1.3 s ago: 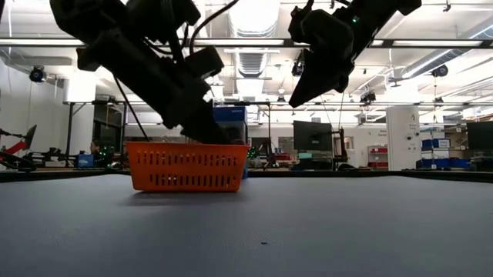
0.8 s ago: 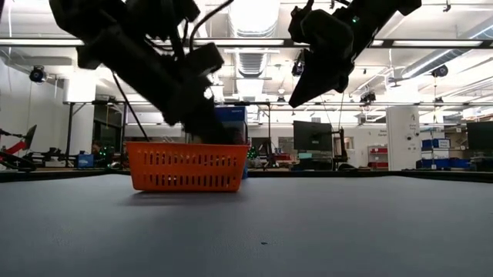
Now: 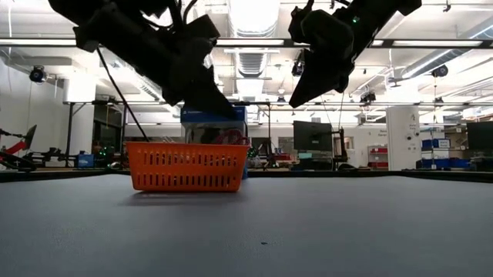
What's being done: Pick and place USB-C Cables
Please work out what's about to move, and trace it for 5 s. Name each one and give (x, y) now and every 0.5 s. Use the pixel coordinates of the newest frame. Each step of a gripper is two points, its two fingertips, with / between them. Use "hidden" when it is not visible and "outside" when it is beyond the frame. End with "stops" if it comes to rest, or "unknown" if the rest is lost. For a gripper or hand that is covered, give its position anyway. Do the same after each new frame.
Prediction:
orange plastic basket: (186, 167) (183, 166) (182, 167) (181, 167) (177, 167) (172, 168) (169, 168) stops
red coiled USB-C cable: (229, 147) (225, 153) (224, 154) (225, 150) (218, 154) (206, 159) (196, 161) (199, 161) (202, 159) (206, 157) (206, 157)
robot's left gripper: (233, 112)/(233, 112) (238, 137)/(238, 137) (236, 132)/(236, 132) (221, 119)/(221, 119) (216, 144)/(216, 144) (207, 154)/(207, 154) (192, 169)/(192, 169) (197, 162)/(197, 162) (201, 144)/(201, 144) (178, 90)/(178, 90) (138, 52)/(138, 52)
robot's right gripper: (291, 104)/(291, 104) (291, 104)/(291, 104) (291, 104)/(291, 104) (264, 130)/(264, 130) (248, 143)/(248, 143) (242, 136)/(242, 136) (245, 127)/(245, 127) (248, 130)/(248, 130) (247, 123)/(247, 123) (263, 96)/(263, 96) (296, 66)/(296, 66)

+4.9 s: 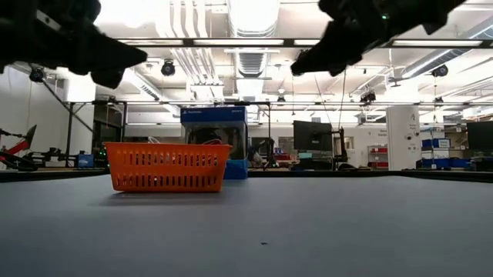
robot's left gripper: (144, 52)/(144, 52) (131, 59)/(131, 59) (132, 70)/(132, 70) (125, 68)/(125, 68) (126, 74)/(126, 74) (127, 82)/(127, 82) (128, 90)/(128, 90) (128, 97)/(128, 97) (128, 103)/(128, 103) (127, 110)/(127, 110) (126, 119)/(126, 119)
robot's right gripper: (288, 68)/(288, 68) (317, 60)/(317, 60) (332, 51)/(332, 51) (366, 61)/(366, 61) (385, 49)/(385, 49) (387, 51)/(387, 51) (384, 68)/(384, 68) stops

